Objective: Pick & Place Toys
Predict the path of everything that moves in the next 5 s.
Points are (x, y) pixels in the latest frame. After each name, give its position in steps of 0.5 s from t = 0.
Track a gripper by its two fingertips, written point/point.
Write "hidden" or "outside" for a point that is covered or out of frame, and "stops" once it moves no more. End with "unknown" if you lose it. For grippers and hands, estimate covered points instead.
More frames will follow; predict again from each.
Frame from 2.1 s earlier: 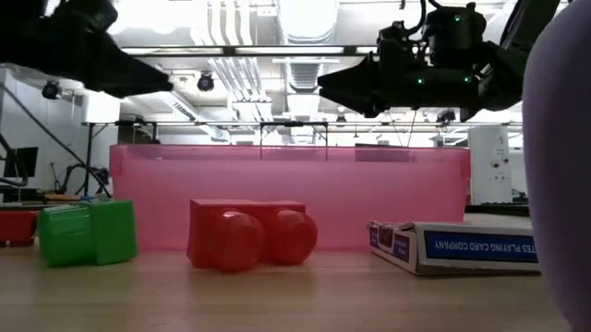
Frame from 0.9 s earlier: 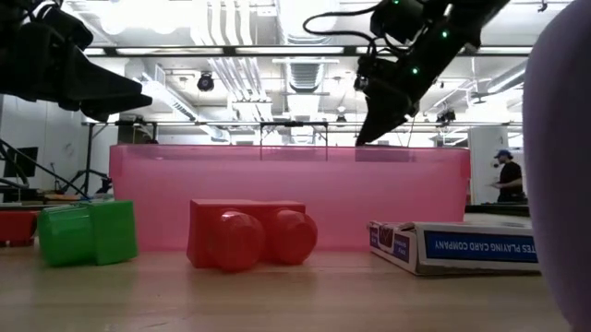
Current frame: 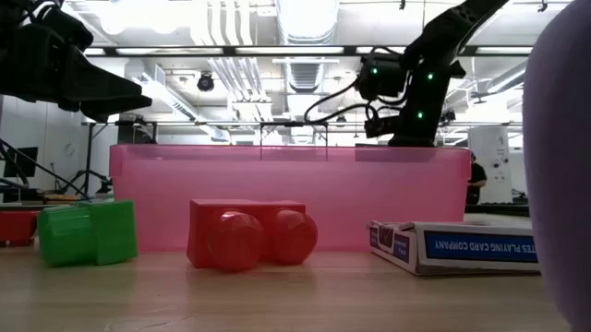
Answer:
small green toy block: hidden hidden hidden hidden hidden hidden (279, 88) (252, 89) (255, 89) (255, 85) (255, 79)
robot's left gripper: (150, 101)/(139, 91) (150, 101)/(139, 91) (150, 101)/(139, 92) (149, 102)/(139, 92) (149, 102)/(139, 93) (153, 90)/(143, 76) (155, 61)/(146, 41) (181, 61)/(180, 44) (239, 59)/(236, 46) (238, 77)/(233, 66) (255, 79)/(251, 67)
robot's right gripper: (399, 200)/(402, 194) (404, 222)/(405, 215) (404, 220)/(405, 217) (414, 222)/(414, 218) (406, 199)/(405, 196) (344, 129)/(346, 131) (268, 94)/(272, 98) (247, 97)/(251, 102) (249, 92)/(253, 97) (249, 87)/(252, 93) (248, 86)/(252, 92)

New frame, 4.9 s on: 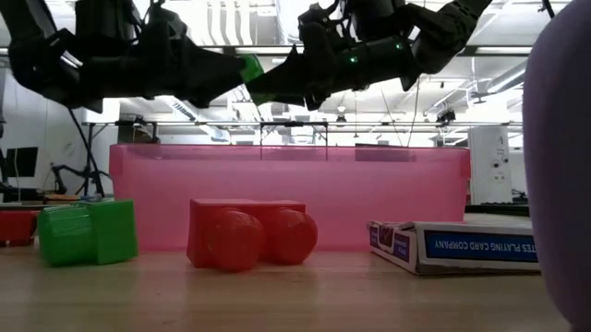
small green toy block: (255, 79) (255, 79) (255, 78) (255, 84) (245, 77) (243, 105) hidden hidden hidden hidden hidden
robot's left gripper: (251, 77)/(246, 65) (266, 81)/(262, 70) (265, 79)/(262, 72) (264, 82)/(262, 76) (255, 76)/(251, 70) (250, 106)/(250, 103) (223, 141)/(230, 142) (216, 156)/(225, 158) (216, 155)/(228, 156) (223, 130)/(218, 123) (174, 108)/(135, 101)
robot's right gripper: (248, 86)/(252, 92) (248, 86)/(251, 92) (248, 82)/(250, 90) (252, 94)/(255, 105) (279, 82)/(279, 93) (348, 59)/(342, 72) (359, 62)/(353, 76) (344, 79)/(340, 92) (344, 76)/(340, 89) (346, 81)/(340, 95) (349, 83)/(341, 97)

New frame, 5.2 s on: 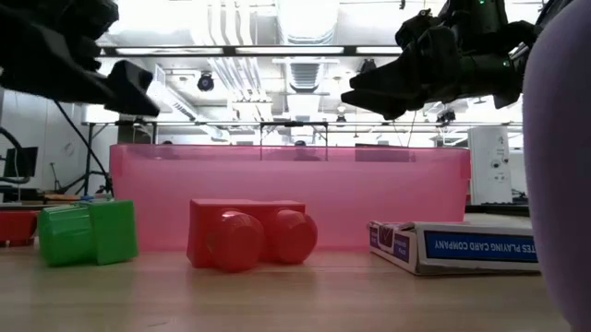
long green toy block: (88, 232) (88, 232) (88, 232) (94, 231) (106, 229) (101, 201) (103, 75) (147, 23) (183, 68) (220, 113) (237, 145)
pink plastic bin: (290, 197) (290, 197) (291, 197) (294, 197) (300, 197) stops
robot's left gripper: (155, 115)/(108, 106) (145, 174)/(90, 177) (123, 193)/(45, 198) (113, 238)/(26, 258) (104, 226)/(53, 238) (90, 224)/(33, 236) (120, 63)/(64, 50) (204, 34)/(181, 22) (240, 111)/(240, 108) (213, 142)/(219, 142) (217, 163)/(223, 165)

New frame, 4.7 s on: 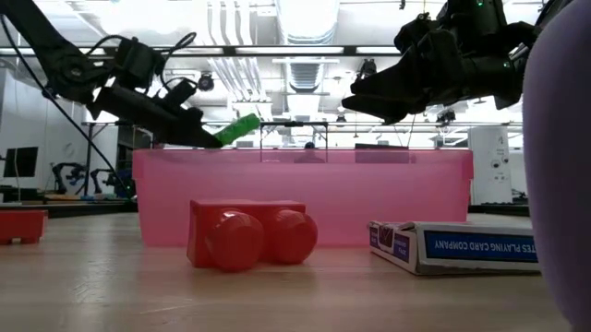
long green toy block: (235, 131) (239, 154) hidden hidden hidden hidden hidden hidden hidden hidden hidden
red toy block: (18, 227) (18, 227) (18, 227) (18, 227) (18, 227) (18, 227) (18, 227) (18, 227) (19, 227) (21, 226) (30, 224)
robot's left gripper: (215, 147)/(221, 147) (219, 169)/(226, 172) (219, 166)/(229, 168) (232, 131)/(237, 127) (232, 110)/(229, 99) (208, 122)/(191, 112) (169, 150)/(147, 139) (132, 156)/(97, 139) (77, 155)/(26, 128) (62, 213)/(13, 207) (50, 241)/(6, 249)
robot's right gripper: (350, 89)/(342, 103) (350, 89)/(342, 103) (350, 90)/(342, 104) (351, 92)/(343, 106) (347, 68)/(339, 84) (345, 67)/(336, 83) (346, 72)/(336, 88) stops

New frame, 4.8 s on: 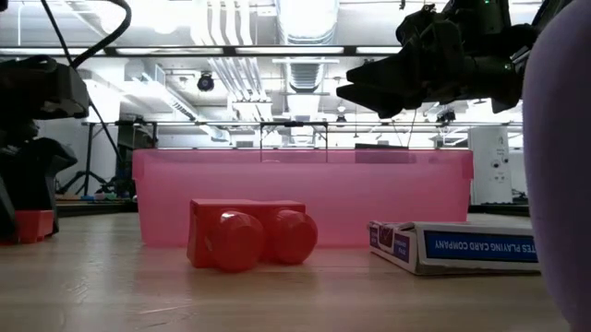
red toy block: (23, 226) (41, 221) (58, 216) (130, 121) (207, 1) (250, 27) (251, 107) hidden hidden hidden (218, 138)
robot's left gripper: (49, 238)/(5, 243) (48, 242)/(10, 250) (71, 225)/(51, 230) (146, 126)/(131, 124) outside (266, 34)/(259, 25) (259, 113)/(260, 111) (236, 152)/(241, 150) (237, 172)/(247, 170) (234, 177)/(245, 174) (228, 151)/(239, 147)

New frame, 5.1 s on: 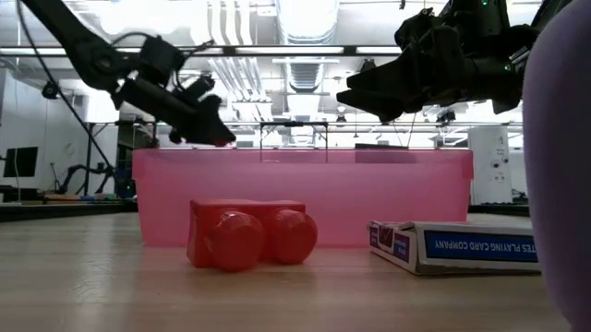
red toy block: (218, 138) (212, 137) (206, 135) (202, 135) (208, 140) (211, 138) (224, 137) (238, 146) hidden hidden hidden
robot's left gripper: (224, 144)/(235, 140) (215, 151)/(225, 157) (226, 150)/(232, 161) (211, 132)/(215, 159) (214, 140)/(215, 150) (216, 134)/(219, 156) (231, 139)/(234, 156) (242, 143)/(250, 154) (251, 157)/(256, 170) (252, 173)/(257, 189) (255, 168)/(261, 187)

